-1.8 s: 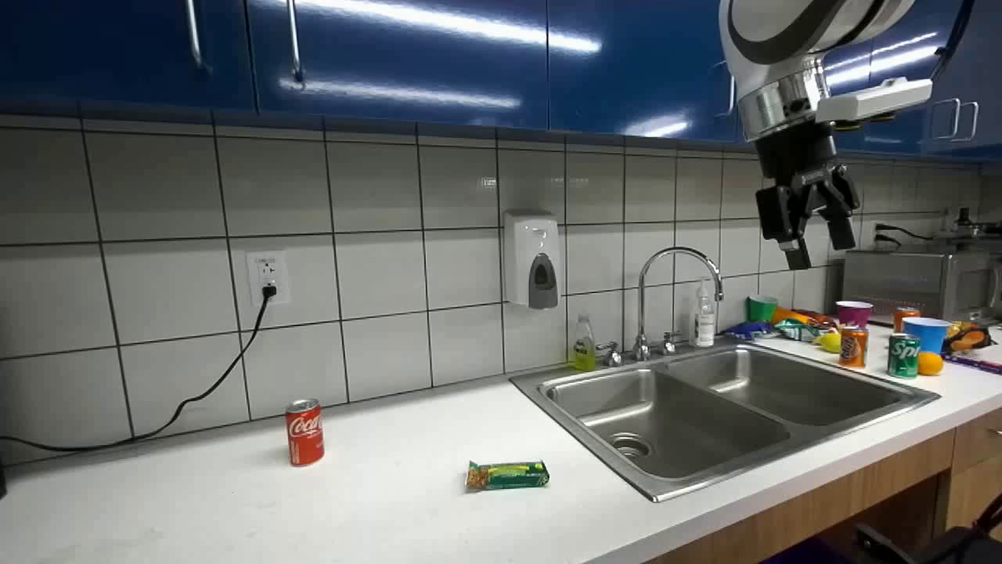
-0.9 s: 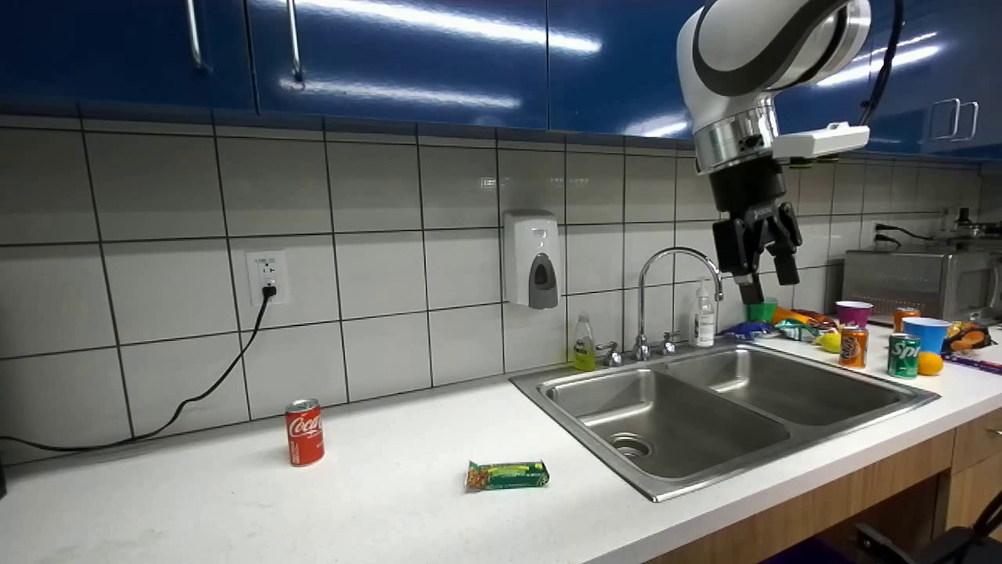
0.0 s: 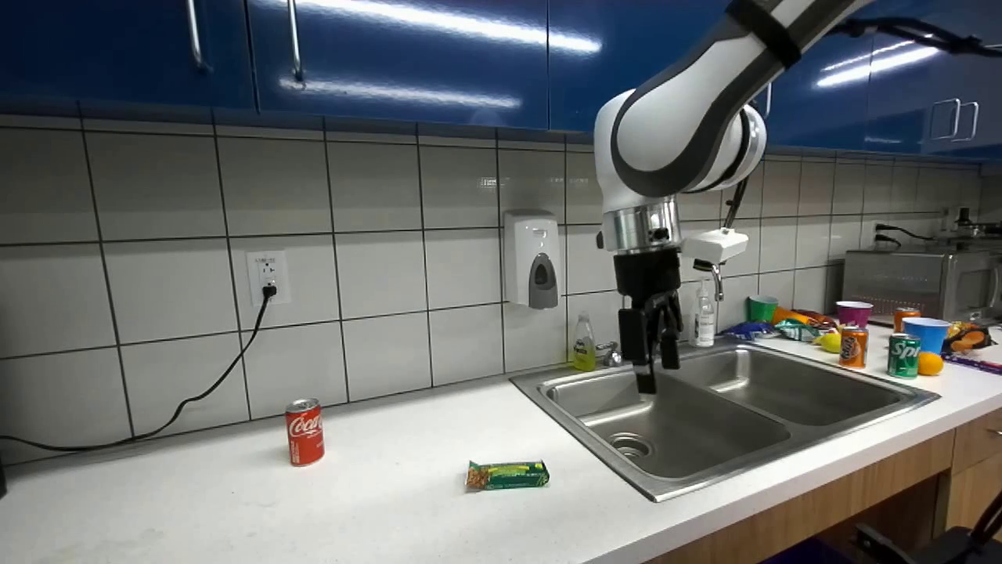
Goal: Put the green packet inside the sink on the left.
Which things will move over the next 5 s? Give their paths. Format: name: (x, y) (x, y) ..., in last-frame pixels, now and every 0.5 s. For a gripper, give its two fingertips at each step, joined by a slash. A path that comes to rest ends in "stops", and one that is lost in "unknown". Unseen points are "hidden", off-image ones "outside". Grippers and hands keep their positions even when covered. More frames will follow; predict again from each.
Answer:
gripper: (668, 367)/(651, 390) (631, 400)/(615, 426) (586, 429)/(569, 458) (545, 444)/(526, 475) (528, 430)/(512, 457) (523, 441)/(512, 468) (523, 449)/(512, 476) (522, 449)/(512, 476) (522, 450)/(512, 477) (514, 453)/(509, 481) (508, 461)/(504, 490)

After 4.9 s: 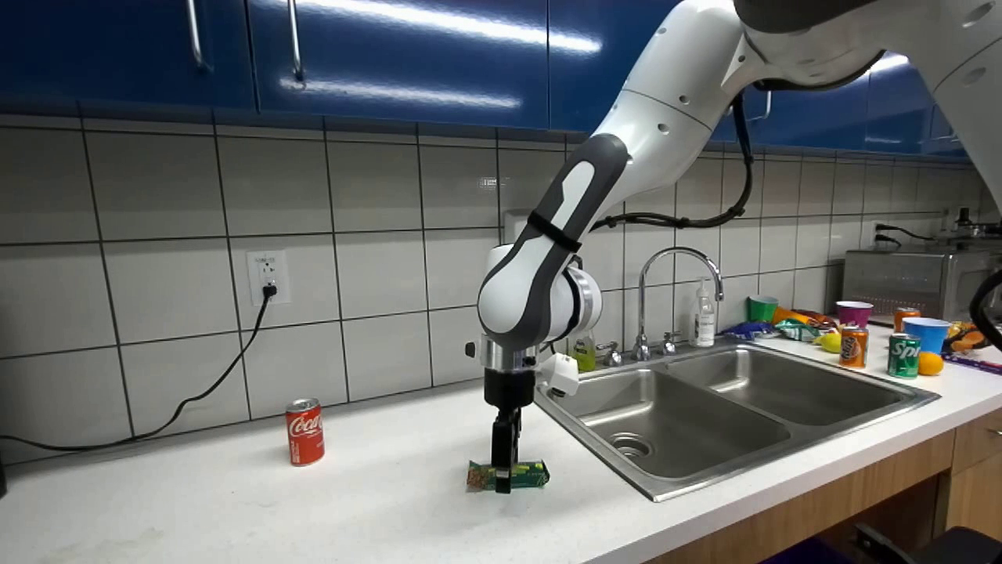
green snack packet: (507, 475) (507, 475) (507, 474) (507, 473) (507, 472) (502, 467) (496, 461) (491, 453) (491, 433) (511, 417) (541, 398)
gripper: (509, 461)/(505, 489) (500, 461)/(496, 489) (495, 458)/(492, 486) (497, 459)/(494, 487) (497, 461)/(494, 482) (495, 464)/(494, 477) (494, 463)/(490, 476) (480, 448)/(472, 461) (483, 428)/(472, 439) (503, 413)/(488, 423) (540, 389)/(522, 397)

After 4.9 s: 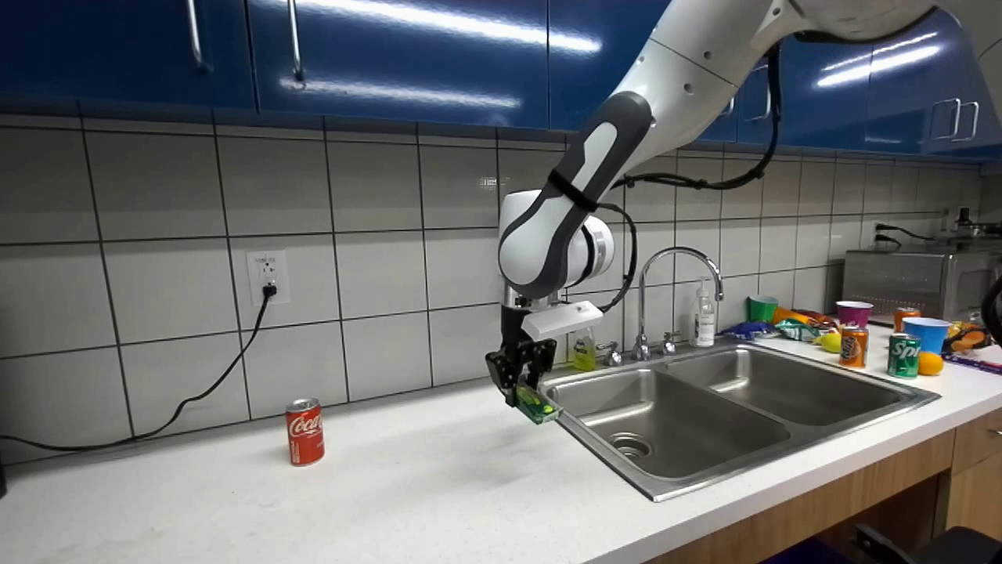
green snack packet: (532, 403) (566, 386) (600, 369) (629, 362) (656, 365) (669, 378) (672, 383) (673, 387) (674, 402) (674, 418) (675, 434)
gripper: (529, 396)/(512, 404) (568, 376)/(549, 383) (603, 362)/(584, 368) (636, 357)/(616, 361) (661, 359)/(641, 363) (676, 374)/(655, 377) (677, 378)/(657, 381) (678, 380)/(657, 384) (677, 392)/(657, 395) (681, 414)/(661, 418) (683, 429)/(663, 433)

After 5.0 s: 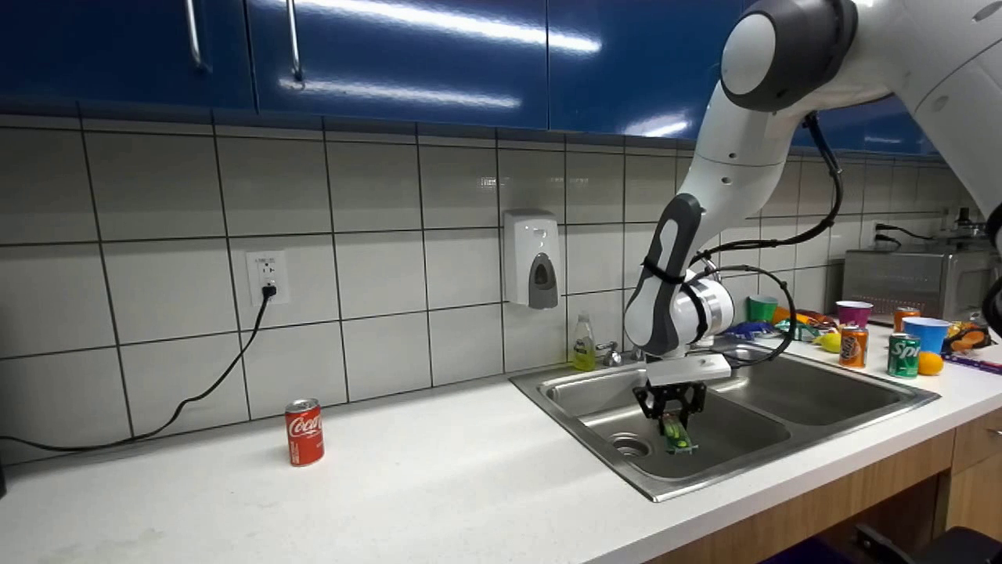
green snack packet: (675, 434) (675, 443) (675, 452) (674, 458) stops
gripper: (683, 429)/(663, 433) (678, 437)/(659, 441) (684, 449)/(665, 453) (683, 459)/(665, 462) (684, 463)/(665, 466) (687, 463)/(665, 468) (688, 449)/(651, 456) (679, 431)/(641, 438) (679, 417)/(642, 426) (679, 405)/(642, 418) (664, 414)/(628, 432)

